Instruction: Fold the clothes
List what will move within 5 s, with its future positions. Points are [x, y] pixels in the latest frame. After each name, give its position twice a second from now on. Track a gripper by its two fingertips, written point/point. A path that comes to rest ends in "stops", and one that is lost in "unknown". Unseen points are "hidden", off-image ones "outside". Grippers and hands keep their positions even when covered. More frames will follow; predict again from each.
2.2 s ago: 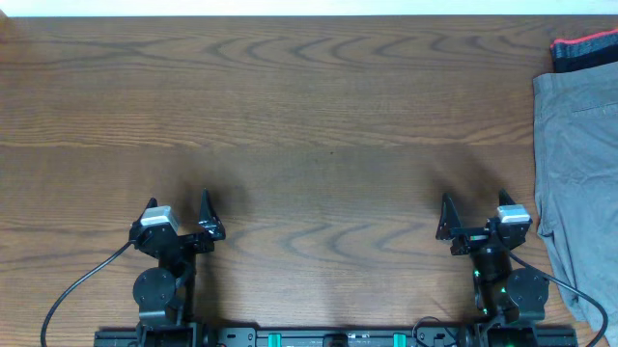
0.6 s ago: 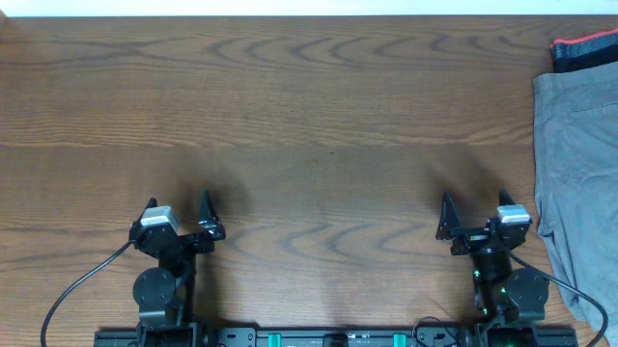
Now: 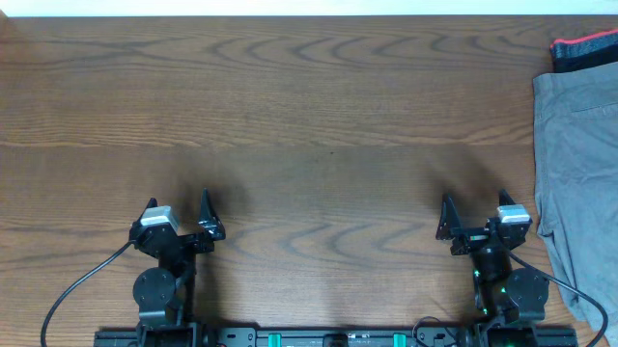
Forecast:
robot's right gripper: [446, 195]/[497, 191] [446, 195]/[497, 191] [437, 194]/[482, 182] [462, 181]/[519, 168] [507, 64]/[572, 72] [535, 54]/[590, 62] [527, 77]/[575, 77] [524, 92]/[567, 90] [529, 93]/[569, 91] [548, 96]/[559, 96] [557, 94]/[557, 94]

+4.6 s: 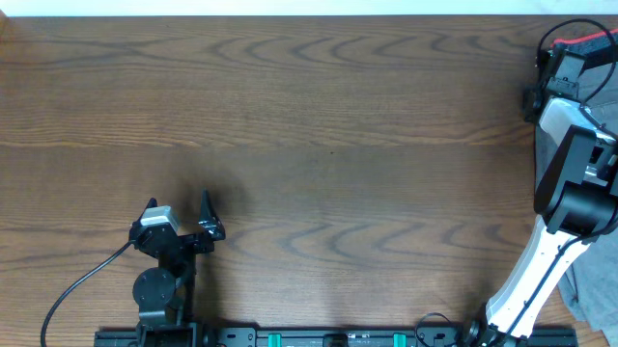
grey shorts: [589, 191] [590, 191] [590, 189] [579, 183] [553, 173] [476, 156] [402, 156] [367, 165] [347, 173] [341, 177] [341, 177]
robot's right gripper: [552, 95]/[556, 95] [557, 93]/[557, 93] [564, 76]/[564, 76] [534, 72]/[534, 72] [464, 68]/[464, 68] [359, 82]/[359, 82] [266, 135]/[266, 135] [234, 170]/[234, 170] [225, 188]/[226, 187] [217, 196]/[230, 189] [296, 112]/[329, 104]

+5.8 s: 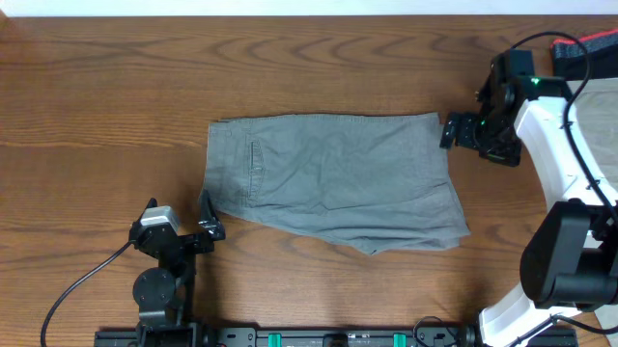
grey shorts: [341, 177] [341, 177] [341, 177] [341, 177] [341, 177] [341, 177] [341, 177] [337, 177] [328, 177] [319, 177] [305, 174]
robot's left gripper: [156, 201]/[205, 193] [155, 200]/[204, 191] [169, 171]/[221, 176] [178, 134]/[225, 138] [174, 143]/[214, 140] [198, 163]/[230, 156] [203, 169]/[234, 160] [216, 173]/[233, 166] [225, 178]/[226, 177] [195, 175]/[196, 174] [189, 154]/[190, 153]
robot's right gripper: [442, 145]/[487, 158] [438, 152]/[481, 165] [438, 147]/[481, 160] [437, 147]/[480, 160] [434, 150]/[476, 163] [433, 150]/[475, 164] [432, 153]/[475, 167] [432, 154]/[475, 168] [432, 157]/[475, 171] [432, 158]/[475, 171] [432, 144]/[474, 157]

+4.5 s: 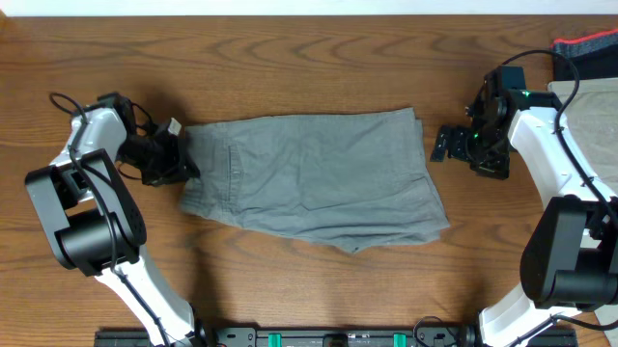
grey shorts: [320, 177] [304, 174] [318, 175] [338, 178] [345, 179] stops
robot's left gripper: [196, 175]/[197, 175] [188, 155]/[189, 155] [240, 152]/[242, 152] [290, 147]/[291, 147] [328, 145]/[329, 145] [333, 135]/[334, 135] [355, 156]/[356, 156] [353, 157]/[359, 158] [300, 148]/[319, 149] [247, 140]/[292, 137] [240, 141]/[286, 139]
robot's right gripper: [432, 158]/[475, 172] [432, 144]/[474, 158] [435, 142]/[477, 155] [437, 158]/[479, 173] [432, 163]/[473, 179] [429, 163]/[469, 179] [429, 164]/[469, 180] [429, 164]/[469, 181] [428, 157]/[468, 174] [392, 154]/[422, 162] [379, 169]/[408, 178]

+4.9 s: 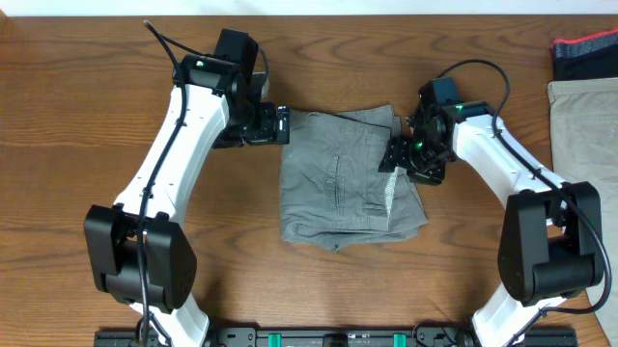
grey shorts: [348, 178] [348, 178] [348, 178] [348, 178] [348, 177] [349, 175] [355, 172] [367, 172] stops
robot's right gripper: [380, 169]/[408, 179] [372, 174]/[400, 182] [368, 178]/[397, 185] [372, 181]/[391, 187] [382, 180]/[382, 180] [385, 168]/[385, 168] [394, 156]/[394, 156] [409, 153]/[410, 153] [425, 148]/[428, 147] [398, 137]/[411, 135] [398, 151]/[410, 150]

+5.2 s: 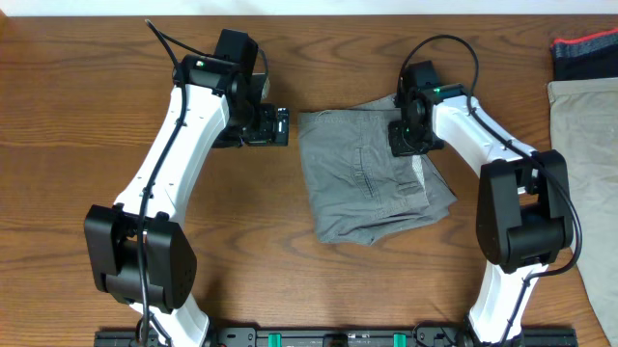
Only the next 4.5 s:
robot's right gripper: [403, 149]/[403, 149] [415, 136]/[415, 136] [396, 125]/[411, 123] [392, 135]/[405, 133] [398, 134]/[398, 134] [408, 120]/[411, 120] [392, 130]/[404, 128] [402, 137]/[402, 137] [412, 115]/[412, 115] [425, 123]/[436, 120]

